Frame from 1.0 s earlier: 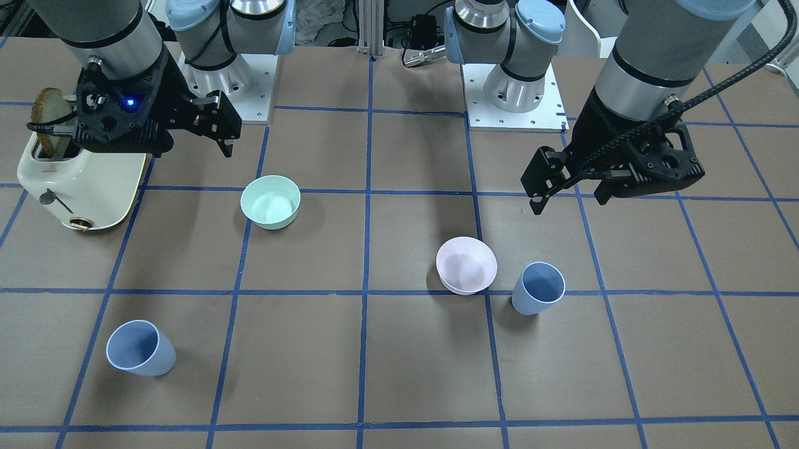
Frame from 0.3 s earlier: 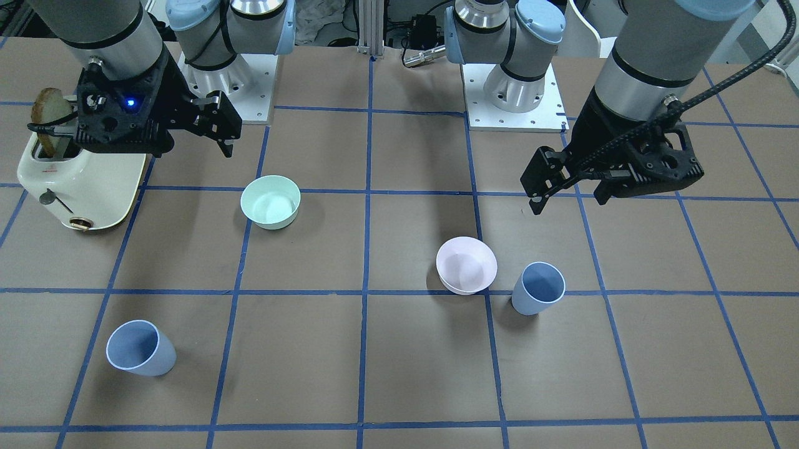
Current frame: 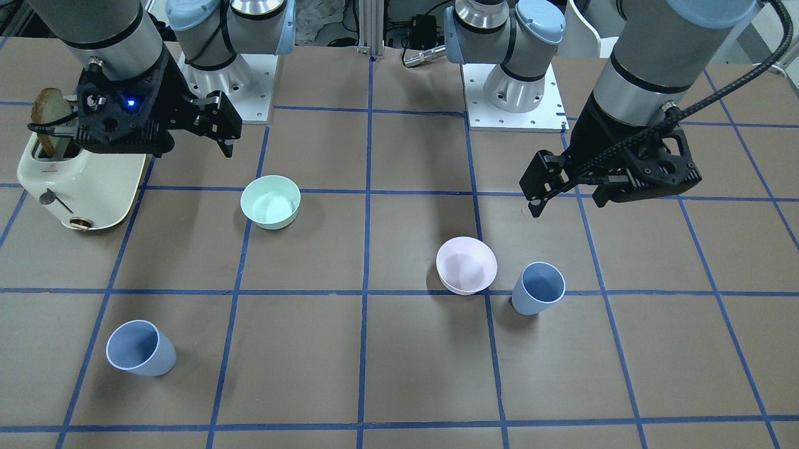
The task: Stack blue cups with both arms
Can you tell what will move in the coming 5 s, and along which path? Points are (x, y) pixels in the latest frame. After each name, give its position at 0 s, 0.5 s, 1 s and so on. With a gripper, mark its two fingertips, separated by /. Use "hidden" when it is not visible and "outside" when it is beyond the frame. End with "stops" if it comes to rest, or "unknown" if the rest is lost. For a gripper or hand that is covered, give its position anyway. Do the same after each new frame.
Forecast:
blue cup: (538, 288) (538, 288) (538, 288) (537, 289) (535, 289) (525, 294) (495, 310) (466, 325) (435, 335) (402, 340) (370, 346)
blue cup: (141, 348) (141, 348) (141, 348) (141, 348) (141, 348) (141, 348) (141, 348) (141, 348) (145, 344) (152, 336) (158, 329)
robot's left gripper: (594, 202)/(535, 212) (591, 202)/(534, 212) (577, 227)/(522, 235) (555, 272)/(506, 280) (542, 279)/(499, 286) (530, 288)/(523, 289) (523, 304)/(521, 304) (447, 320)/(444, 321) (368, 336)/(365, 337) (355, 330)/(338, 333) (405, 323)/(350, 336)
robot's right gripper: (229, 154)/(165, 154) (230, 155)/(166, 155) (221, 159)/(157, 159) (195, 193)/(132, 190) (143, 285)/(81, 283) (143, 350)/(84, 349) (135, 351)/(77, 351) (143, 340)/(90, 341) (135, 336)/(117, 337) (125, 334)/(122, 334) (120, 331)/(117, 331)

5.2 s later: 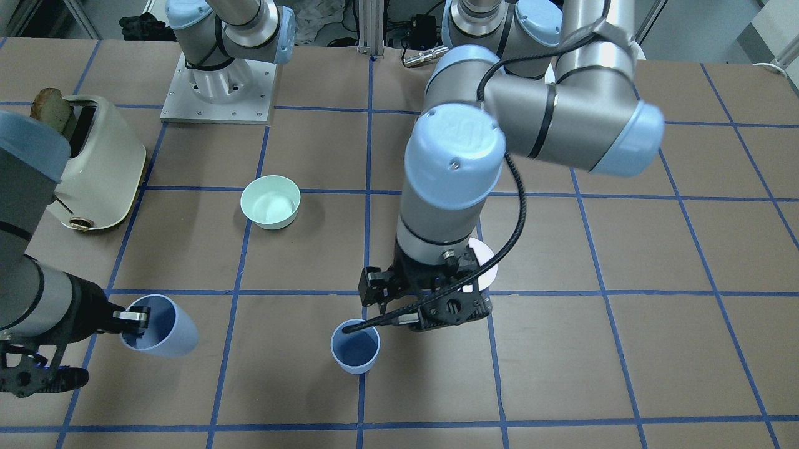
blue cup: (161, 326) (288, 306) (323, 309) (347, 314) (355, 318) (355, 323) (354, 329) (354, 335) stops
robot's left gripper: (442, 296)/(384, 308) (515, 188)/(454, 201) (526, 174)/(471, 189) (555, 173)/(498, 183) (579, 166)/(520, 176) (591, 178)/(531, 187) (579, 182)/(518, 184) stops
robot's right gripper: (144, 328)/(141, 328) (271, 306)/(268, 305) (330, 298)/(328, 297) (335, 312)/(332, 311) (334, 314)/(331, 314) (333, 323)/(330, 323) (335, 325)/(329, 324) (348, 332)/(300, 323) (290, 289)/(228, 280) (252, 199)/(191, 196) (236, 183)/(175, 181)

